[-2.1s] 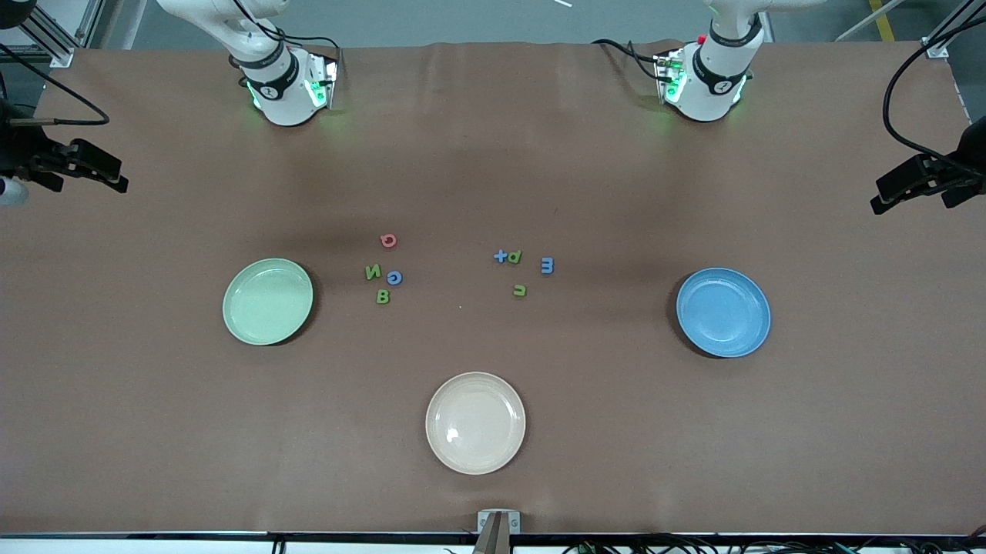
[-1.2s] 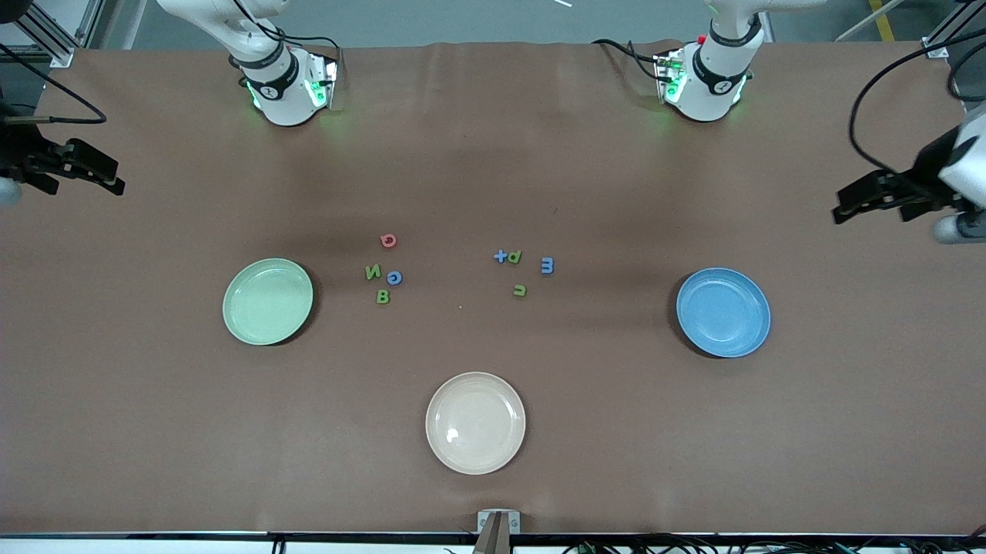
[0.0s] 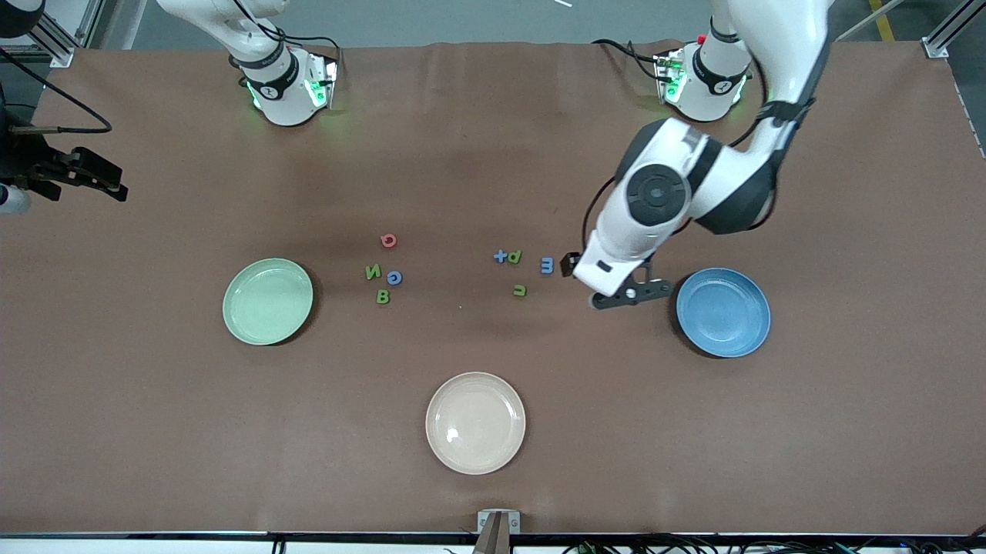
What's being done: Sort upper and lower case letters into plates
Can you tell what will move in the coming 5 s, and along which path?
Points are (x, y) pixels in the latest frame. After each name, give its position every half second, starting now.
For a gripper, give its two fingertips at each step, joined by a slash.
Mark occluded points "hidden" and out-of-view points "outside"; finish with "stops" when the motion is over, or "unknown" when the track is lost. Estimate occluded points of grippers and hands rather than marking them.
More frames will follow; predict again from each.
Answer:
robot's left gripper: (571, 274)/(617, 265) (535, 264)/(575, 256) (532, 270)/(571, 265) (532, 268)/(564, 266) (535, 262)/(559, 262) (537, 263)/(555, 263) (536, 266)/(549, 267) (536, 267)/(547, 268) (557, 275)/(568, 275) (617, 274)/(630, 274) (689, 275)/(702, 275)
robot's right gripper: (63, 196)/(124, 196) (67, 197)/(127, 197) (58, 197)/(119, 196) (63, 217)/(122, 219) (124, 269)/(175, 270) (224, 278)/(267, 281) (310, 278)/(350, 276) (335, 280)/(373, 277) (349, 282)/(382, 280) (352, 278)/(384, 276) (358, 275)/(387, 273)

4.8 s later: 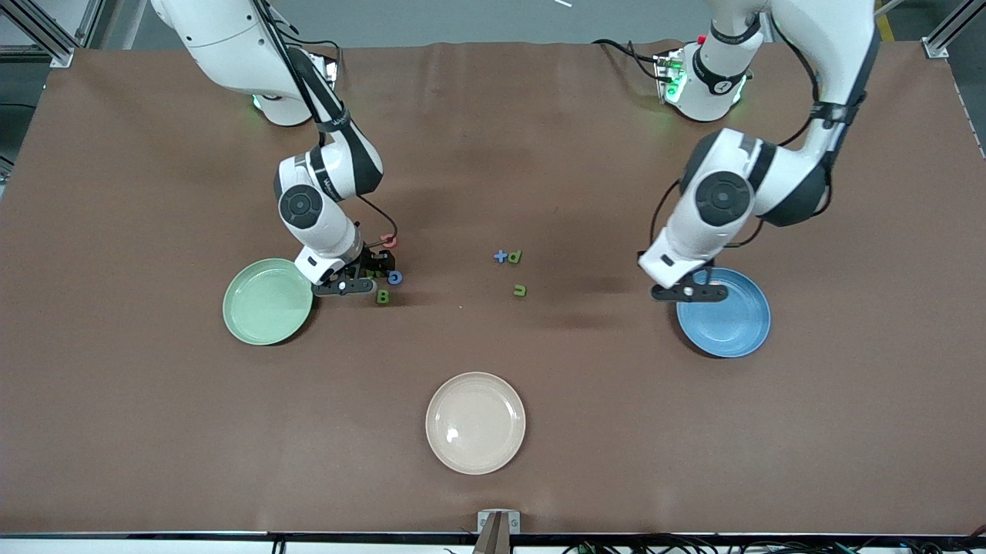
green letter N: (373, 272) (373, 272) (373, 272) (373, 272) (373, 272) hidden hidden hidden hidden hidden (273, 289)
blue letter G: (394, 277) (394, 277) (394, 277) (390, 276) hidden hidden hidden hidden (371, 288) stops
robot's left gripper: (658, 273)/(671, 273) (723, 277)/(735, 277) (737, 292)/(749, 293) (743, 303)/(755, 304) (739, 306)/(751, 307) (737, 306)/(749, 307) (736, 306)/(747, 307) (705, 303)/(741, 307) (625, 288)/(668, 286) (540, 278)/(581, 274) (512, 281)/(552, 278)
robot's right gripper: (355, 275)/(387, 272) (358, 276)/(387, 272) (357, 277)/(387, 272) (357, 277)/(386, 272) (354, 278)/(383, 272) (359, 278)/(378, 274) (355, 280)/(368, 278) (309, 283)/(323, 281) (262, 292)/(275, 289) (259, 299)/(272, 297) (263, 292)/(281, 288)

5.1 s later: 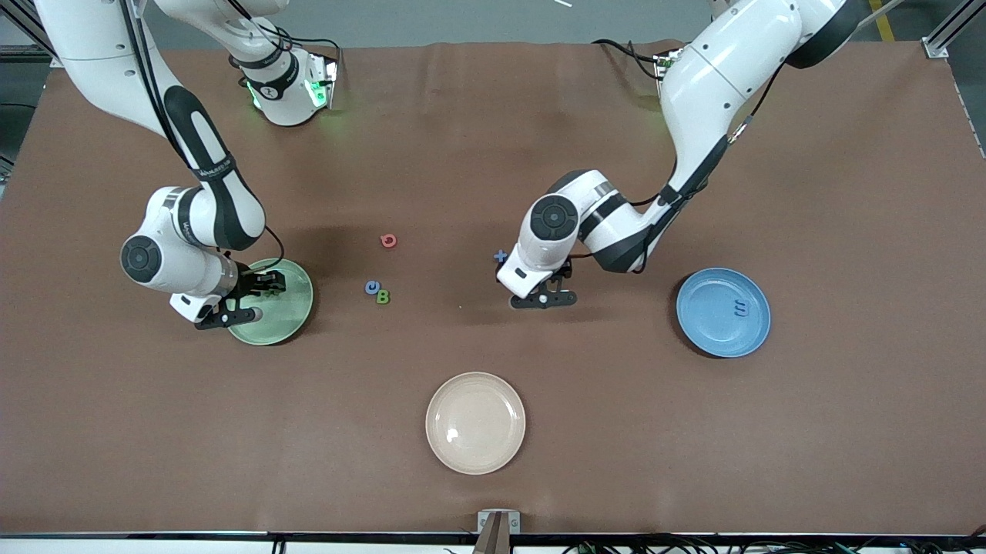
robot's left gripper: (509, 282)/(549, 279) (508, 283)/(535, 282) (507, 289)/(530, 289) (509, 291)/(528, 292) (512, 293)/(525, 293) (526, 297)/(538, 297) (582, 296)/(595, 296) (674, 286)/(686, 286) (709, 287)/(721, 287) (720, 290)/(732, 291) (725, 292)/(737, 293)
robot's right gripper: (261, 292)/(283, 287) (276, 290)/(314, 287) (323, 287)/(362, 288) (352, 264)/(389, 270) (366, 253)/(403, 257) (369, 251)/(405, 248) (382, 242)/(415, 236) (378, 241)/(409, 234) (372, 248)/(395, 242) (373, 250)/(377, 249) (368, 257)/(372, 256)

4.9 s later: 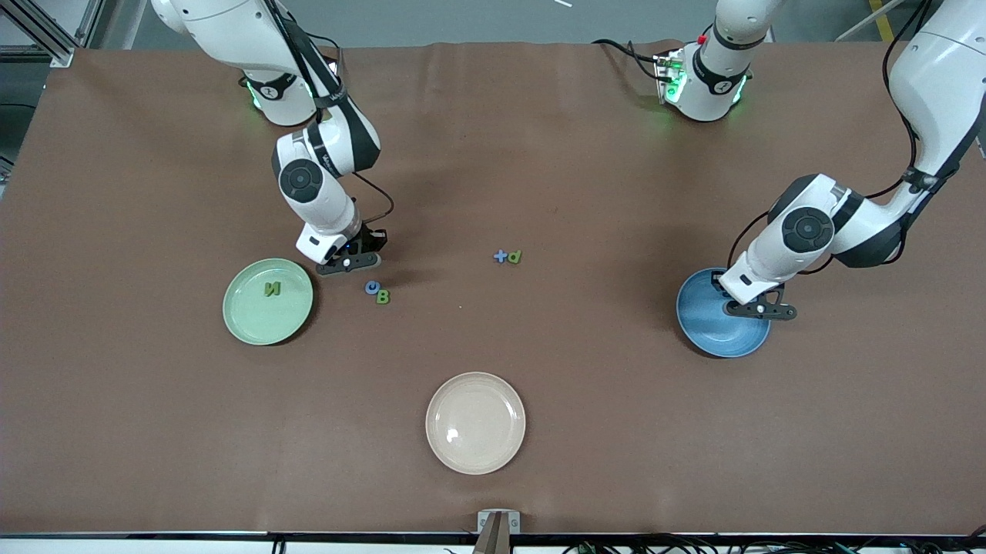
robot's left gripper: (725, 292)/(737, 293) (717, 292)/(741, 294) (667, 282)/(710, 285) (582, 257)/(624, 257) (518, 242)/(558, 240) (501, 243)/(540, 242) (506, 244)/(533, 248) (511, 248)/(533, 252) (510, 248)/(530, 252) (506, 256)/(526, 260) (506, 273)/(527, 276)
robot's right gripper: (368, 256)/(372, 255) (331, 280)/(335, 278) (266, 297)/(271, 296) (262, 302)/(267, 301) (255, 307)/(275, 302) (241, 309)/(286, 298) (256, 303)/(299, 299) (285, 290)/(322, 303) (320, 281)/(347, 310) (342, 279)/(358, 314) (361, 276)/(367, 312)

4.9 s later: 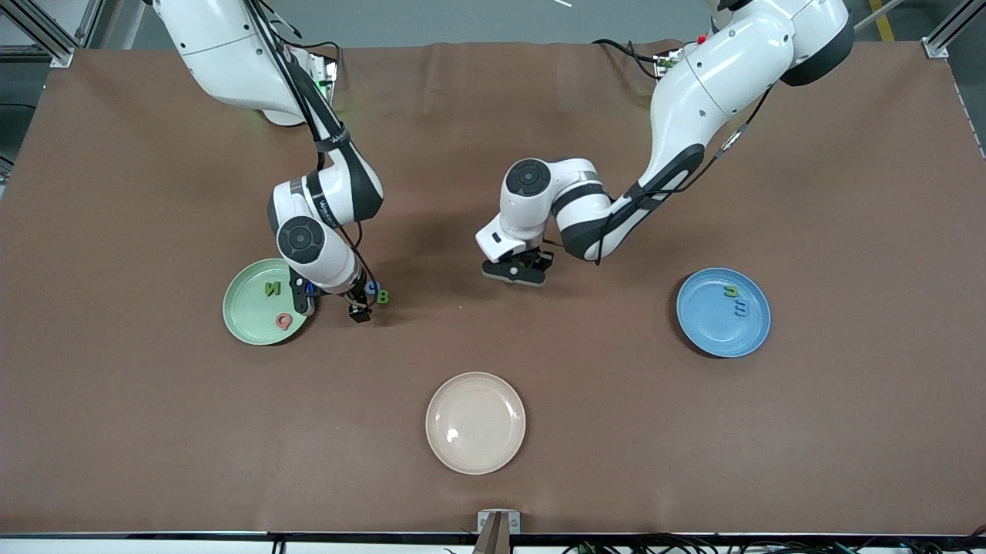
blue letter G: (371, 288) (371, 288) (371, 288) hidden hidden hidden hidden (284, 289) (285, 290) (286, 293) (288, 298)
robot's left gripper: (505, 269)/(526, 273) (504, 278)/(533, 283) (491, 278)/(521, 282) (494, 282)/(524, 286) (498, 285)/(515, 287) (500, 286)/(512, 287) (514, 293)/(526, 293) (572, 296)/(585, 296) (665, 288)/(678, 288) (719, 294)/(732, 295) (715, 313)/(728, 314)
robot's right gripper: (361, 275)/(368, 311) (366, 276)/(369, 310) (370, 279)/(372, 307) (373, 279)/(376, 305) (377, 283)/(379, 297) (360, 281)/(365, 294) (294, 286)/(303, 298) (280, 283)/(290, 293) (282, 284)/(292, 294) stops

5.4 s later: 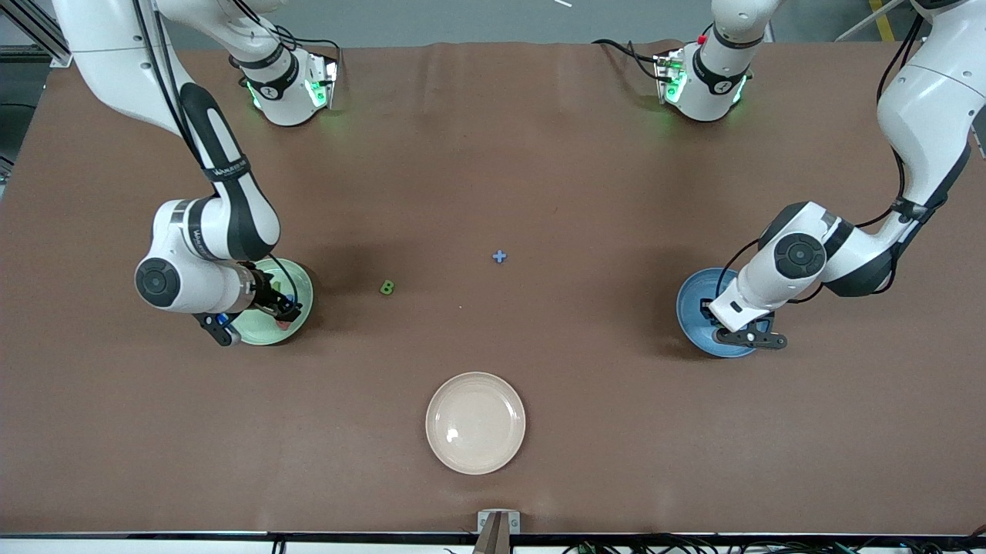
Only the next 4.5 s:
robot's left gripper: (714, 321)/(726, 322) (713, 322)/(734, 324) (682, 303)/(725, 307) (597, 268)/(639, 268) (520, 245)/(560, 242) (486, 252)/(525, 250) (483, 256)/(519, 255) (485, 262)/(512, 260) stops
robot's right gripper: (272, 280)/(298, 306) (309, 277)/(343, 298) (349, 280)/(386, 293) (365, 280)/(400, 291) (372, 282)/(406, 293) (380, 287)/(402, 294) (381, 282)/(394, 286) (325, 283)/(339, 287) (232, 298)/(246, 299) (230, 311)/(244, 312)

